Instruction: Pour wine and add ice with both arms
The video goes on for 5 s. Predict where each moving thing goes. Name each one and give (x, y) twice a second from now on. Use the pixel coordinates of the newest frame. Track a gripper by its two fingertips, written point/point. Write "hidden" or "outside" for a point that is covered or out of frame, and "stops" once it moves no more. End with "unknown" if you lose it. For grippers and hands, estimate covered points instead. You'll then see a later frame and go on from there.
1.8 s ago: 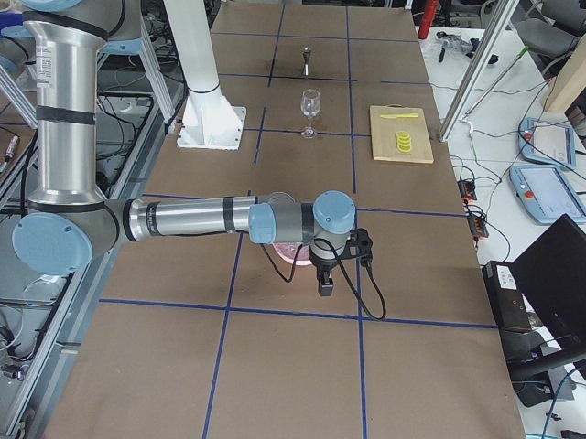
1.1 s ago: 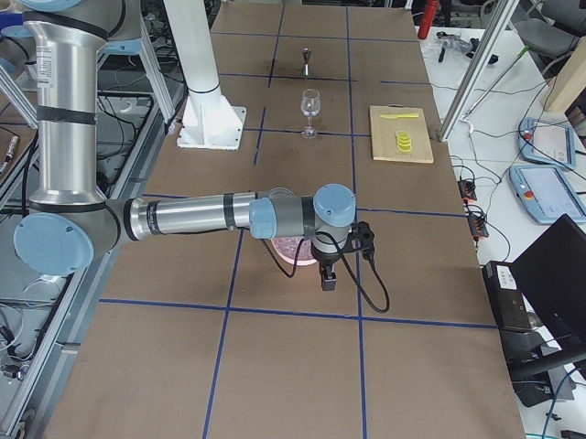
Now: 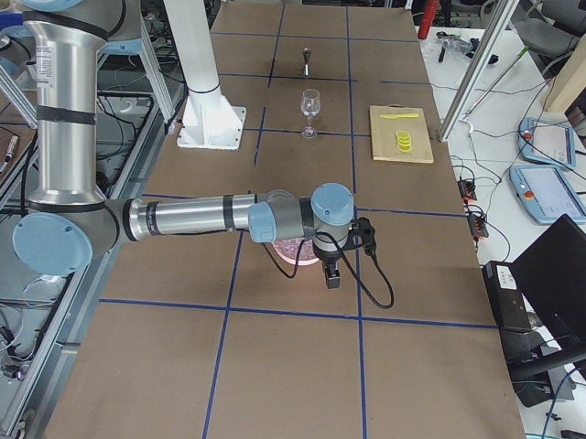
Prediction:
robot's left gripper: outside (347, 13)/(338, 21) (329, 28)/(322, 34) (317, 37)/(311, 43) (310, 44)/(303, 50) (304, 48)/(298, 55) (303, 51)/(297, 60) (305, 55)/(301, 64) (307, 59)/(304, 69) (308, 62)/(305, 69) (308, 64)/(307, 66)
robot's right gripper: (323, 251)/(329, 281) (322, 243)/(328, 273) stops

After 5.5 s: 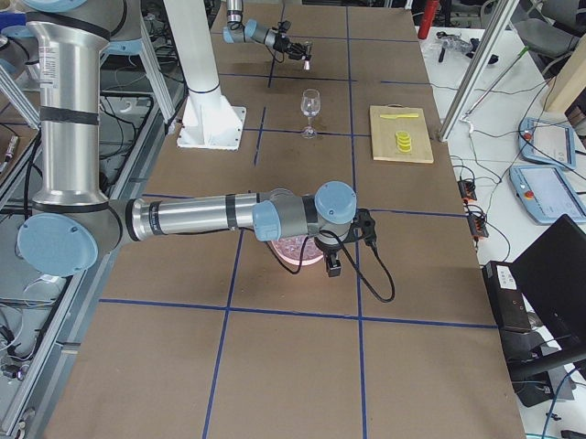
steel jigger: (307, 56) (308, 56) (306, 64) (306, 71) (307, 73) (309, 75) (311, 76) (312, 77) (313, 78) stops
robot's left gripper: (309, 59)/(308, 61) (310, 58)/(308, 60) (309, 66)/(308, 68) (309, 74)/(307, 77) (314, 78)/(311, 81) (320, 79)/(318, 83) stops

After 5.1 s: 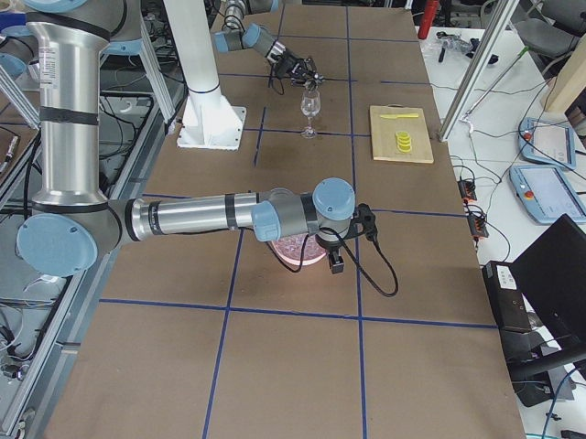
steel jigger: (315, 81) (316, 81) (317, 79) (318, 78) (318, 77) (319, 75) (319, 71) (319, 68) (317, 63) (315, 57) (311, 56)
robot's left gripper: (320, 84)/(317, 87) (320, 83)/(317, 86) (322, 81)/(319, 84) (323, 79)/(320, 83) (323, 79)/(321, 82) (324, 77)/(321, 81) (325, 74)/(322, 79) (323, 71)/(321, 75) (317, 62)/(315, 65) (315, 57)/(314, 59) (313, 59)/(312, 61)

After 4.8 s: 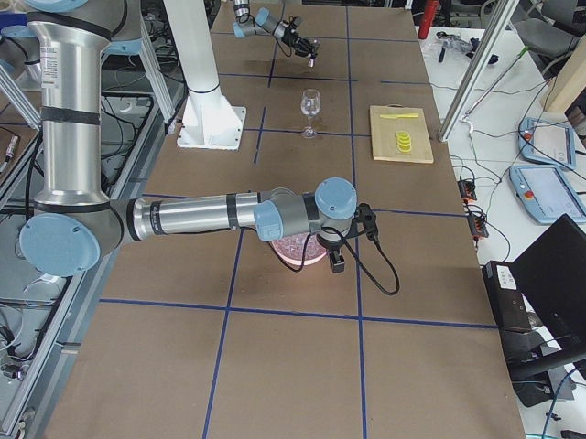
steel jigger: (313, 54) (308, 59) (304, 62) stops
robot's left gripper: (315, 57)/(313, 59) (309, 62)/(308, 64) (305, 66)/(304, 68) (305, 66)/(302, 69) (305, 62)/(298, 70) (300, 58)/(292, 66) (293, 46)/(284, 53) (296, 37)/(287, 43) (301, 29)/(293, 33) (307, 23)/(299, 26) (308, 19)/(301, 22)
robot's right gripper: (325, 236)/(333, 265) (324, 236)/(333, 265) (324, 236)/(332, 265) (324, 235)/(333, 264) (324, 235)/(333, 264) (324, 235)/(333, 264) (324, 225)/(330, 254) (321, 204)/(324, 231) (305, 214)/(306, 239) (296, 229)/(296, 252) (299, 235)/(299, 246)

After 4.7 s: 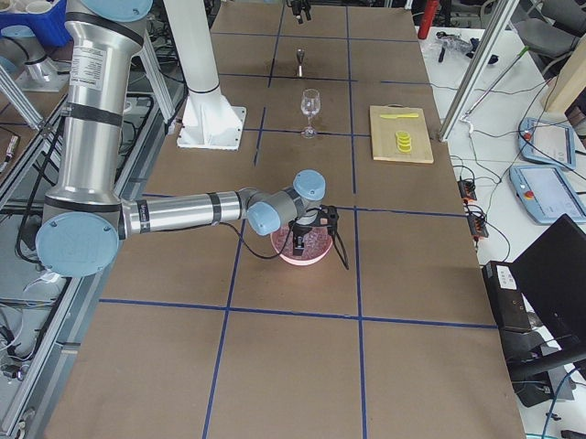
clear ice cube: (299, 252) (305, 241) (310, 220) (313, 178) (316, 135) (314, 118) (313, 103) (311, 92) (311, 103) (310, 112) (310, 112)
robot's left gripper: (307, 22)/(300, 25) (309, 18)/(302, 21) (316, 9)/(309, 16) outside/(330, 7) outside/(337, 3) outside outside outside outside stops
robot's right gripper: (296, 231)/(295, 253) (301, 236)/(301, 243) (308, 212)/(309, 219) (319, 171)/(319, 178) (319, 128)/(319, 134) (312, 97)/(311, 103) (312, 84)/(311, 90) (315, 83)/(313, 92) (315, 84)/(311, 104) (327, 126)/(327, 147) (340, 197)/(347, 222)

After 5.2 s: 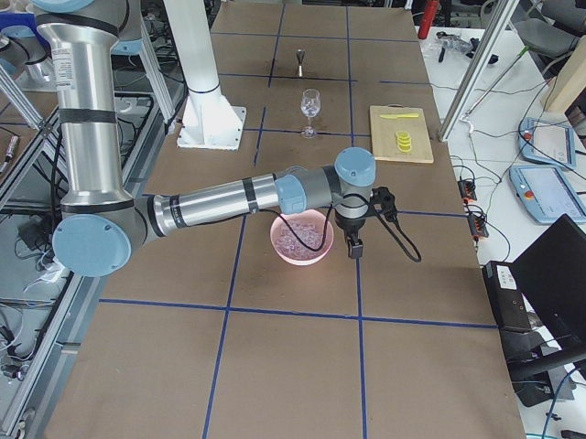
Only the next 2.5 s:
robot's right gripper: (343, 224)/(351, 251) (340, 252)/(350, 282) (338, 260)/(348, 290) stops

